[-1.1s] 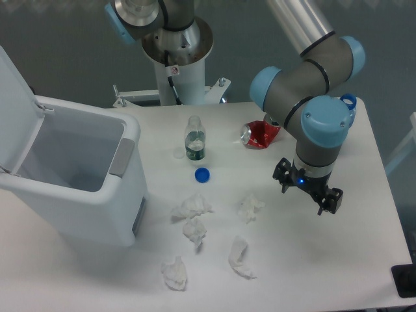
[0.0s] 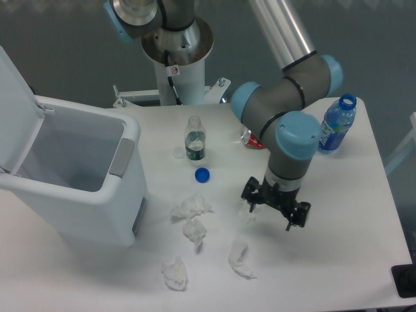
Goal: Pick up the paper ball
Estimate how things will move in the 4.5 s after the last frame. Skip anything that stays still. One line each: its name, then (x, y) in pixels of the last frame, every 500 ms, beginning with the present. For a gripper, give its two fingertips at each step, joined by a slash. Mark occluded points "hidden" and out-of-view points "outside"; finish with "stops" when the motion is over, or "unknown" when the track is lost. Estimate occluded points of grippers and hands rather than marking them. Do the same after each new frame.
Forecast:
crumpled white paper ball: (250, 208) (250, 208) (250, 208) (250, 208) (249, 209) (249, 209) (252, 213) (255, 218) (269, 217) (282, 213)
gripper: (284, 227)/(251, 210) (280, 215)/(250, 195) (258, 222)/(239, 196) (259, 216)/(243, 189) (261, 221)/(249, 191) (256, 216)/(245, 188) (252, 210)/(248, 202) (259, 213)/(257, 209) (274, 212)/(273, 212) (291, 201)/(289, 200)

